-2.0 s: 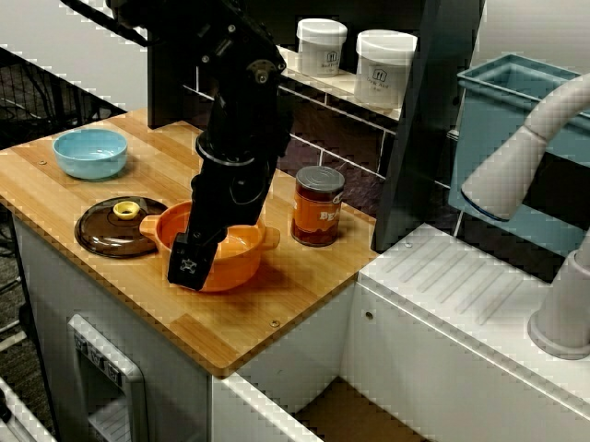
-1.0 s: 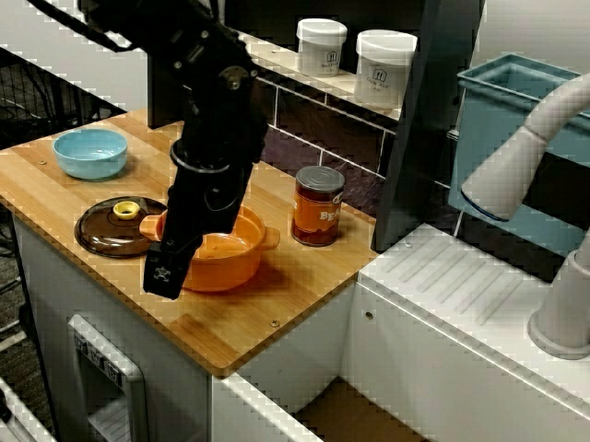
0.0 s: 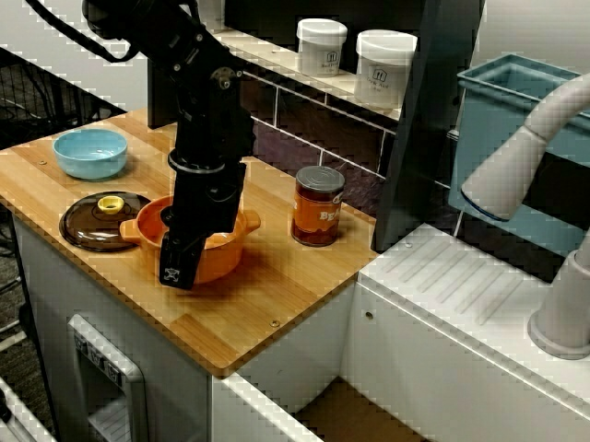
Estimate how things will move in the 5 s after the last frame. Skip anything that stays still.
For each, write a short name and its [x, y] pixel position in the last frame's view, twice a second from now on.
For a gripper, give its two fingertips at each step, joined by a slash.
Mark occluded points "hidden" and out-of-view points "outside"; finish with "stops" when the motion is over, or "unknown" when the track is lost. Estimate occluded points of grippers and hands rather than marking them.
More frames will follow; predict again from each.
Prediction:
orange pot: [191, 239] [175, 215] [169, 157] [169, 87] [186, 38] [187, 15] [183, 52] [183, 102] [171, 134] [172, 155] [193, 169]
black robot gripper: [175, 285]/[183, 270] [158, 252]/[167, 238] [150, 192]/[159, 179] [153, 123]/[161, 113] [174, 75]/[180, 66] [176, 47]/[182, 39] [176, 88]/[180, 78] [180, 140]/[183, 129] [170, 172]/[172, 161] [172, 192]/[173, 181] [193, 208]/[192, 189]

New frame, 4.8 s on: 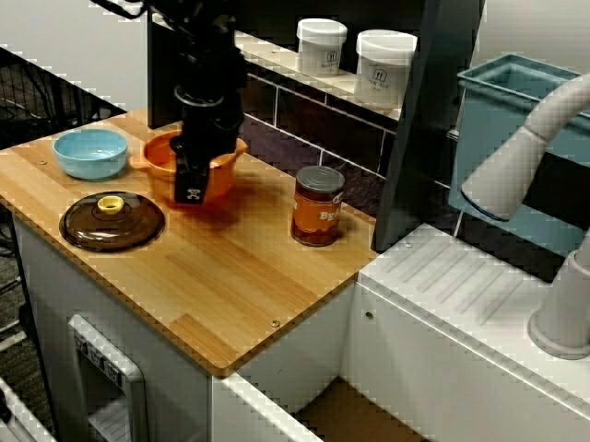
orange pot: [190, 168] [198, 172] stops
light blue bowl: [90, 154] [90, 154] [90, 154] [90, 154] [90, 154] [90, 154] [90, 154] [90, 154] [90, 155] [92, 148] [101, 130]
black robot gripper: [189, 203]/[190, 191] [199, 215]/[195, 186] [191, 209]/[184, 173] [160, 181]/[151, 151] [131, 163]/[118, 137] [102, 150]/[83, 128] [118, 167]/[90, 145] [119, 179]/[93, 158] [113, 181]/[98, 167] [110, 172]/[100, 162] [117, 152]/[107, 142]

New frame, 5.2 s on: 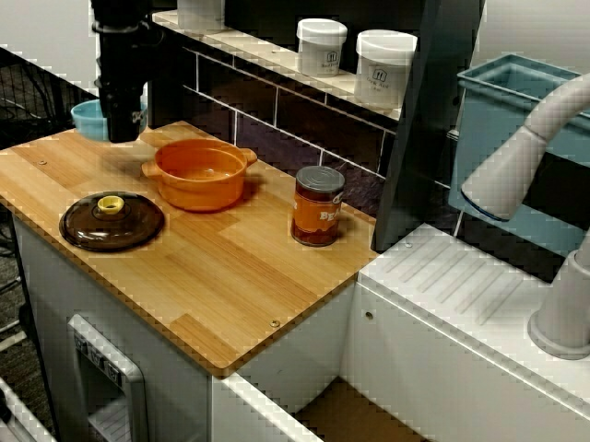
light blue bowl: [109, 120] [125, 94] [145, 80] [174, 80] [201, 118] [216, 174] [217, 224] [213, 240] [211, 244] stops
black robot gripper: [124, 142]/[114, 133] [136, 117]/[129, 108] [151, 104]/[147, 95] [174, 107]/[173, 97] [195, 148]/[198, 136] [206, 208]/[211, 194] [205, 263]/[212, 247] [192, 265]/[203, 244] [177, 243]/[193, 216] [157, 222]/[178, 190] [124, 202]/[142, 171]

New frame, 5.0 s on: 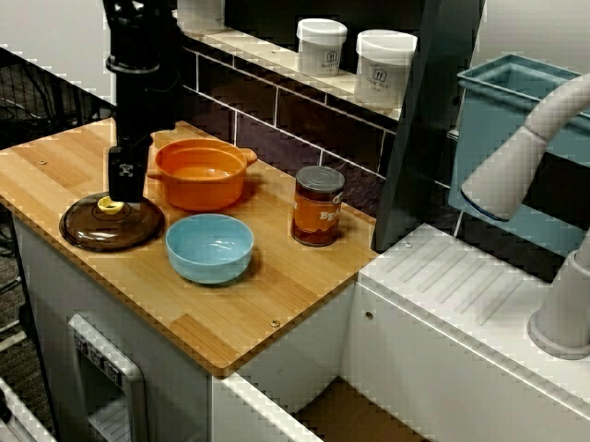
brown glass lid with yellow knob: [112, 221] [112, 221] [112, 221] [110, 225] [107, 229] [107, 225] [130, 192] [161, 153] [180, 147] [196, 143] [201, 146]
black robot gripper: [124, 202]/[142, 171] [118, 208]/[133, 177] [108, 222]/[124, 192] [97, 232]/[109, 206] [96, 226]/[103, 213] [97, 221]/[103, 208] [121, 188]/[126, 176] [153, 147]/[158, 136] [173, 142]/[177, 131] [190, 138]/[193, 127] [196, 142]/[199, 131]

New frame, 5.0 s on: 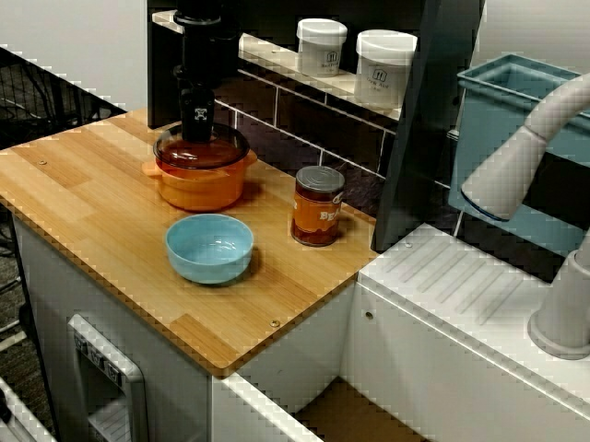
black robot gripper: [196, 142]/[199, 131] [196, 145]/[199, 134] [196, 149]/[198, 138] [196, 156]/[196, 139] [195, 162]/[193, 137] [189, 156]/[187, 129] [184, 150]/[183, 123] [174, 148]/[174, 121] [159, 146]/[159, 120] [164, 176]/[148, 149] [182, 195]/[148, 171]

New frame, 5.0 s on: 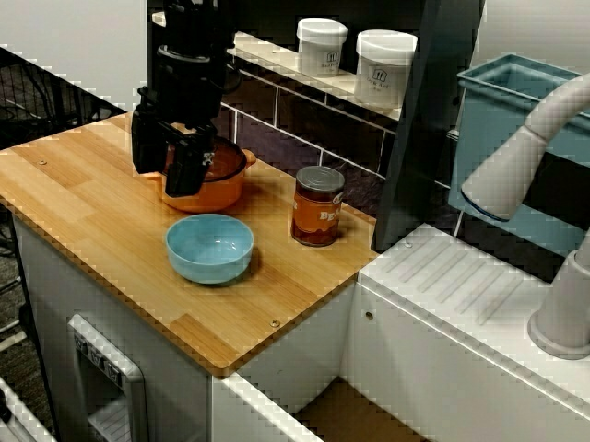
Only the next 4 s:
light blue bowl: [209, 248] [209, 248] [208, 249] [205, 249] [197, 249] [172, 231] [152, 218] [134, 204] [117, 190]
black robot gripper: [182, 195]/[148, 171] [200, 207]/[162, 186] [187, 257]/[148, 234] [182, 255]/[144, 232] [173, 237]/[136, 215] [150, 219]/[113, 199] [135, 207]/[99, 188] [129, 190]/[93, 174] [124, 173]/[88, 159]

